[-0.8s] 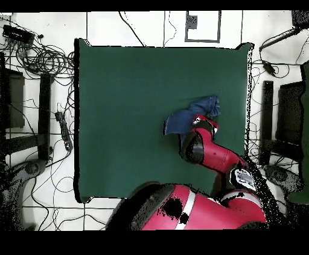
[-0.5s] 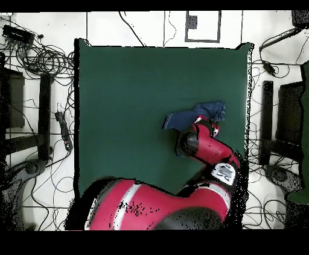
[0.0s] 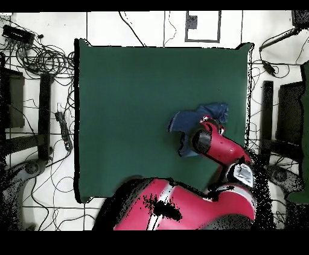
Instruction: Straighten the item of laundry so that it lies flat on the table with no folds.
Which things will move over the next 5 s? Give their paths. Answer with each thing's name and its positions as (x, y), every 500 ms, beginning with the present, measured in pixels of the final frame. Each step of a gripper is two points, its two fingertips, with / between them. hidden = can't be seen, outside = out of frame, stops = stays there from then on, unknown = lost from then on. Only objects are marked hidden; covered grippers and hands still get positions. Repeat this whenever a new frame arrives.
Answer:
blue denim jeans: (199, 127) (209, 125) (209, 125) (196, 127) (196, 130) (197, 134) (197, 138) (192, 140) (193, 133) (201, 120) (193, 118)
gripper: (214, 121)/(215, 121) (225, 118)/(225, 118) (226, 116)/(226, 117) (213, 117)/(213, 117) (205, 122)/(205, 122) (206, 137)/(206, 137) (205, 132)/(206, 133) (200, 139)/(200, 139) (201, 135)/(202, 135) (210, 120)/(210, 120) (205, 119)/(205, 119)

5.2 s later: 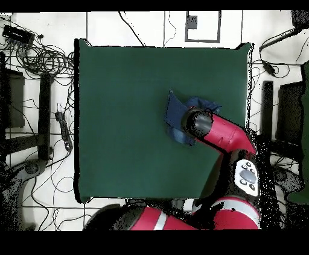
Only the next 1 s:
blue denim jeans: (190, 118) (184, 115) (174, 115)
gripper: (201, 116)/(202, 116) (191, 108)/(191, 108) (173, 105)/(174, 106)

